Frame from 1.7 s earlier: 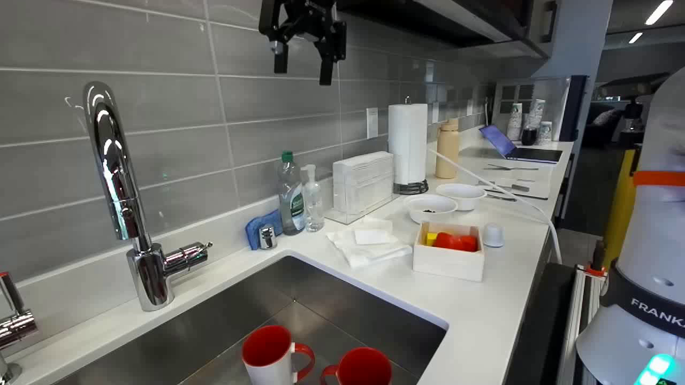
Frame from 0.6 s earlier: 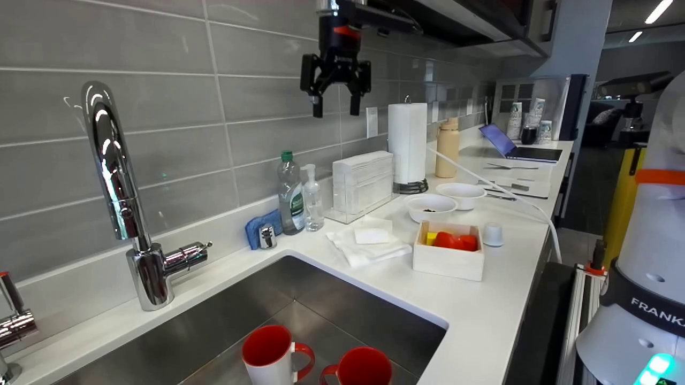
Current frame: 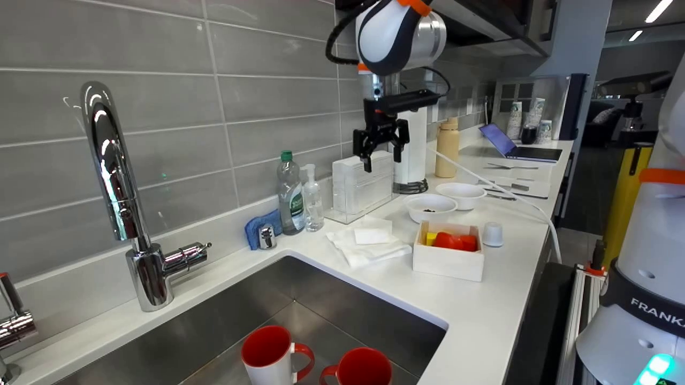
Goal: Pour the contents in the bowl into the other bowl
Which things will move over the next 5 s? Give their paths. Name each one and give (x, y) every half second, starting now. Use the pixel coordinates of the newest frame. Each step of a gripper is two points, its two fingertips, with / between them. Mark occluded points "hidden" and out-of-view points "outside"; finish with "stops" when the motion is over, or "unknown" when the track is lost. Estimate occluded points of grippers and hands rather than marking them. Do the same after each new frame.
white bowl: (432, 210) (432, 210) (432, 210) (432, 210) (433, 209) (431, 204) (426, 193) (427, 180) (439, 166) (442, 164) (445, 162)
gripper: (396, 161)/(369, 170) (418, 181)/(393, 193) (425, 197)/(400, 209) (432, 207)/(409, 219) (417, 213)/(409, 217) (412, 211)/(412, 211) (404, 194)/(404, 194) (405, 174)/(405, 174) (422, 157)/(422, 157) (434, 157)/(434, 157) (432, 153)/(432, 153)

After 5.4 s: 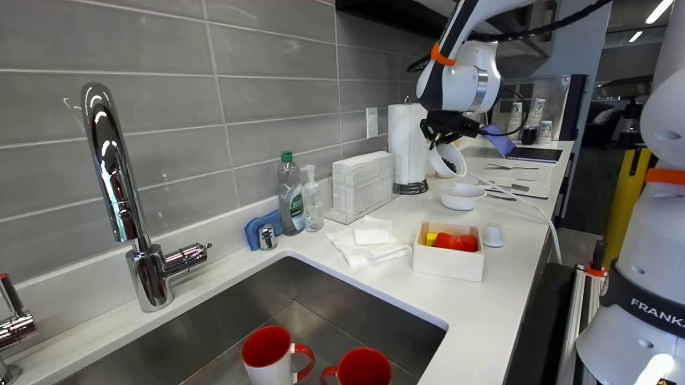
white bowl: (447, 160) (450, 154) (453, 148) (457, 138) hidden hidden hidden (462, 83) (461, 80) (469, 89) (475, 98)
dark coffee beans: (449, 166) (452, 159) (455, 153) (465, 159) (471, 178) hidden hidden (457, 195) hidden hidden hidden
gripper: (432, 148)/(432, 148) (431, 141)/(431, 141) (438, 133)/(438, 133) (442, 121)/(442, 121) (445, 122)/(445, 122) (441, 124)/(441, 124) (429, 112)/(429, 112) (423, 103)/(423, 103) (421, 94)/(421, 94) (431, 102)/(431, 102) (439, 109)/(439, 109)

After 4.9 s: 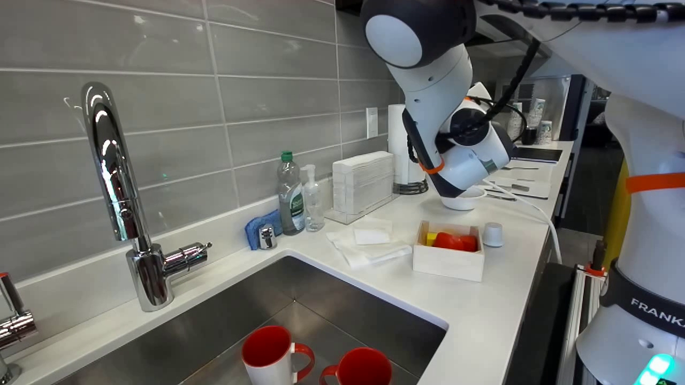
white bowl: (475, 97) (475, 99) (473, 99) (476, 103) (476, 93) hidden hidden hidden (432, 174) (437, 188) (440, 203)
gripper: (439, 109)/(439, 109) (438, 107)/(438, 107) (437, 102)/(437, 102) (440, 103)/(440, 103) (440, 106)/(440, 106) (439, 105)/(439, 105) (431, 126)/(431, 126) (412, 150)/(412, 150) (412, 168)/(412, 168) (415, 184)/(415, 184) (419, 199)/(419, 199)

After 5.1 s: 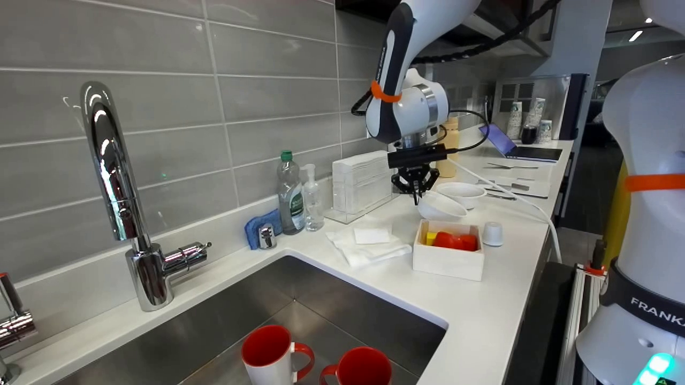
white bowl: (461, 196) (461, 196) (461, 196) (461, 196) (461, 196) (462, 196) (466, 197) (469, 195) (462, 188) (455, 181) (447, 174)
gripper: (419, 204)/(419, 204) (422, 208)/(403, 211) (423, 176)/(394, 178) (441, 175)/(413, 179) (460, 192)/(433, 197) (449, 192)/(428, 195) (446, 199)/(443, 200) (449, 196)/(449, 196) (441, 186)/(441, 186) (445, 173)/(445, 173) (426, 174)/(426, 174)

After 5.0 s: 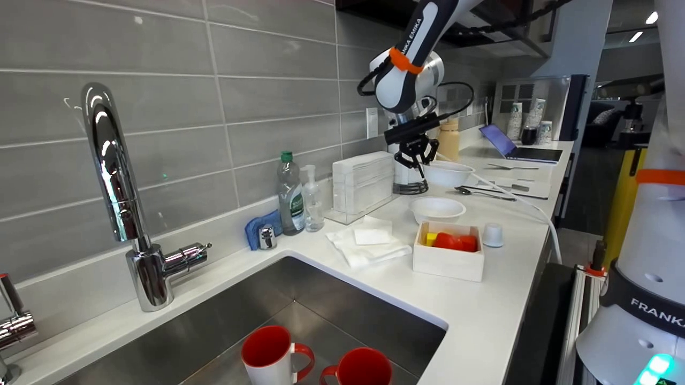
white bowl: (437, 211) (437, 211) (437, 211) (438, 211) (430, 212) (416, 212) stops
white bowl: (447, 174) (443, 189) (444, 193) (441, 202) (430, 207) (416, 208) stops
dark coffee beans: hidden hidden hidden (441, 209) (432, 209) (417, 211) stops
gripper: (426, 174)/(426, 174) (421, 191)/(421, 191) (421, 193)/(421, 193) (428, 197)/(421, 200) (433, 193)/(409, 202) (433, 171)/(404, 181) (440, 166)/(409, 176) (483, 170)/(447, 176) (495, 195)/(458, 198) (503, 210)/(465, 212) (510, 220)/(472, 222)

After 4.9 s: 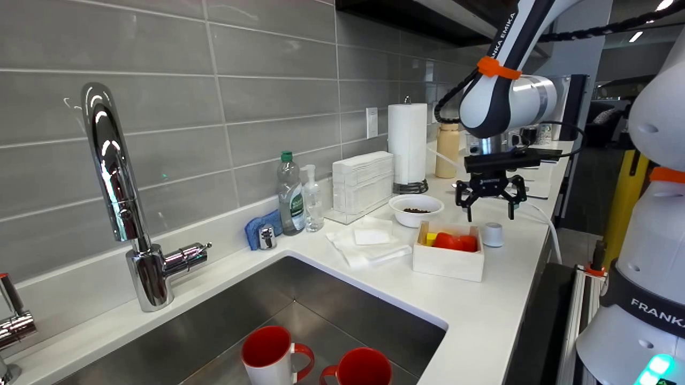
small white coffee pod: (492, 235) (492, 235) (489, 237) (489, 237) (489, 237) (489, 237) (489, 237) (489, 237) (489, 237) (488, 235) (479, 219)
gripper: (509, 217)/(471, 220) (503, 230)/(476, 231) (489, 238)/(486, 238) (494, 236)/(487, 236) (501, 224)/(470, 224) (494, 222)/(457, 223) (505, 224)/(466, 226) (507, 224)/(468, 227) (509, 230)/(473, 232) (495, 236)/(481, 236) (487, 220)/(473, 220)

